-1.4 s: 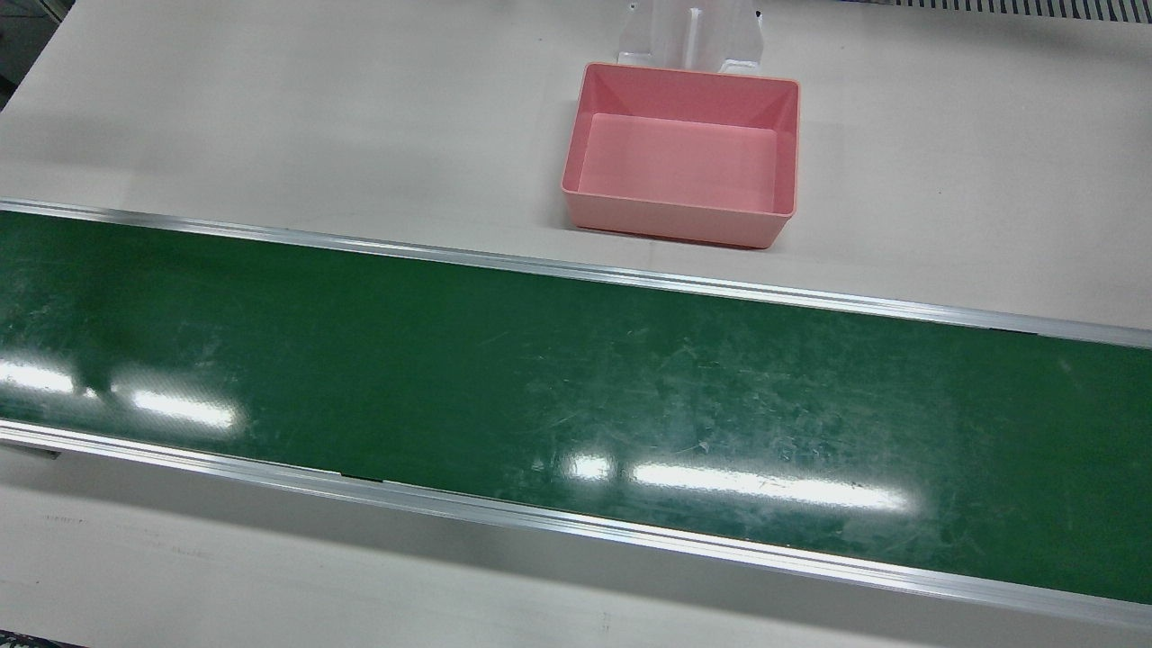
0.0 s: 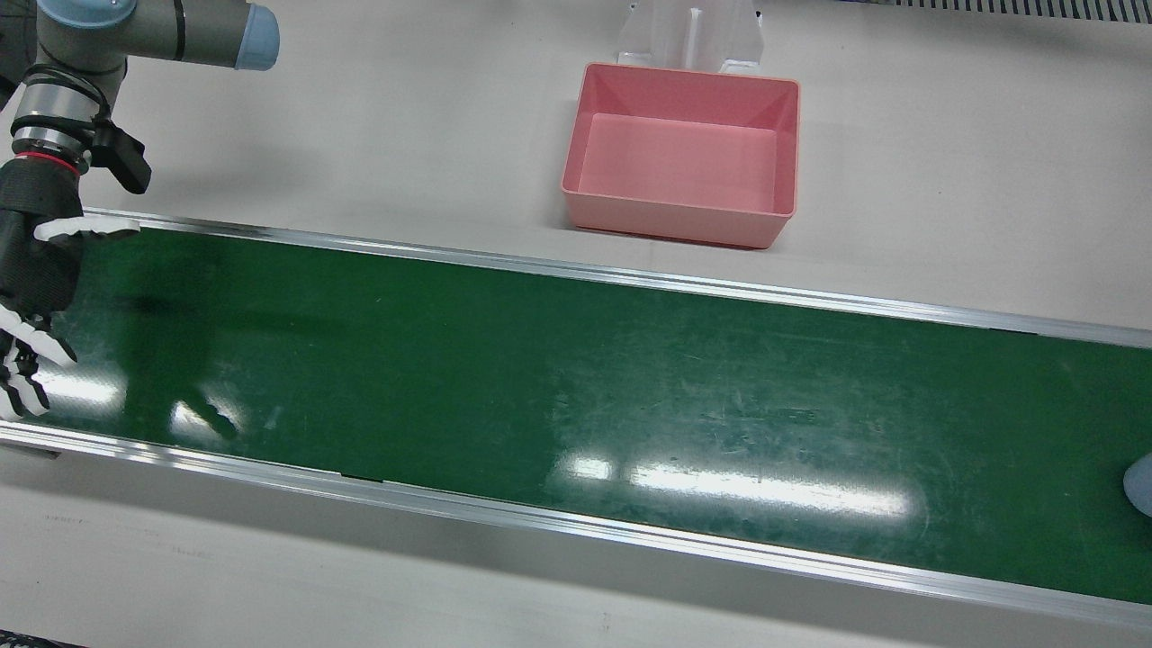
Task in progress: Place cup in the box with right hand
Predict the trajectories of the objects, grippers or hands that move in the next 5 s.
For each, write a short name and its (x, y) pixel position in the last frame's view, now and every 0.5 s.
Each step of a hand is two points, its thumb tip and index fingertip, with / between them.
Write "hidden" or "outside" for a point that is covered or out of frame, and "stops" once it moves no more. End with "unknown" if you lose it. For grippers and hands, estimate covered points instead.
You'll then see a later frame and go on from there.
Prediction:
light blue plastic cup: (1147, 482) (1080, 456) (967, 437) (843, 419) (721, 401) (606, 386) (496, 371) (395, 358) (295, 345) (220, 332) (247, 263)
white and black robot hand: (139, 225)/(74, 362) (189, 239)/(128, 385) (214, 255)/(155, 400) (234, 271)/(178, 414) (252, 285)/(199, 423) (267, 293)/(216, 416) (277, 297)/(228, 411) (280, 293)/(232, 409) (284, 289)/(235, 407) (281, 284)/(226, 399) (318, 220)/(279, 326)

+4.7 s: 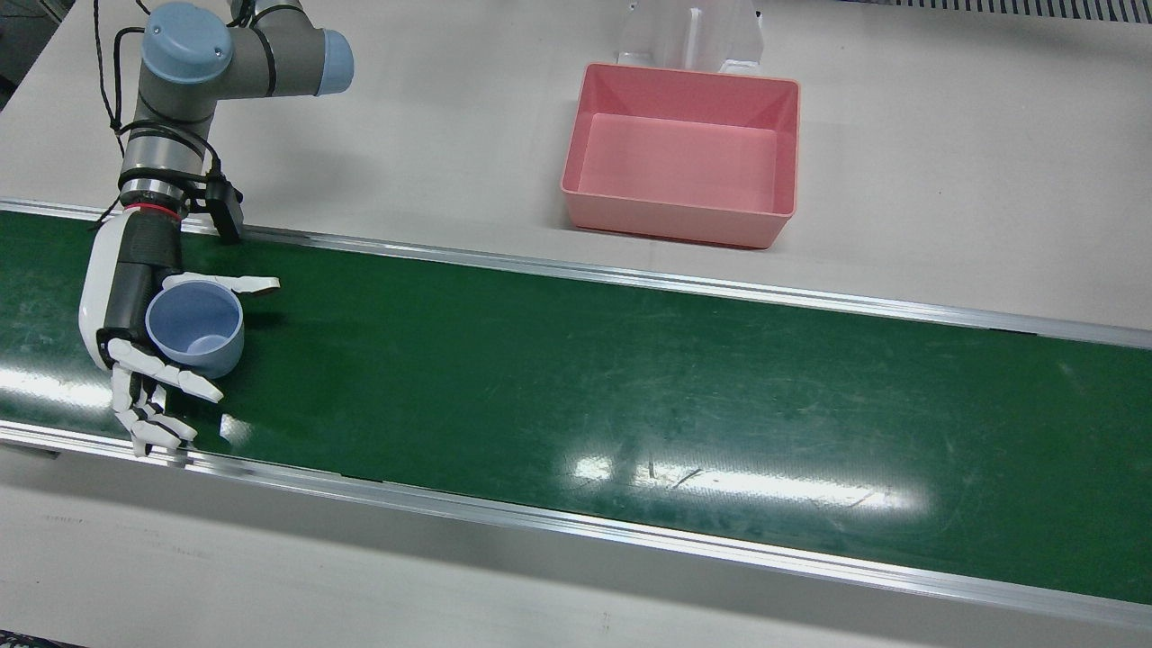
light blue plastic cup: (194, 328) (277, 226) (360, 125) (451, 46) (577, 59) (631, 87) (627, 126) (622, 166) (611, 176) (599, 175) (599, 175)
white and black robot hand: (279, 283)/(221, 396) (340, 184)/(312, 286) (401, 85)/(403, 177) (475, 7)/(501, 89) (604, 16)/(625, 96) (663, 26)/(671, 104) (663, 37)/(655, 114) (664, 48)/(638, 124) (493, 73)/(462, 163) (288, 101)/(256, 207) outside

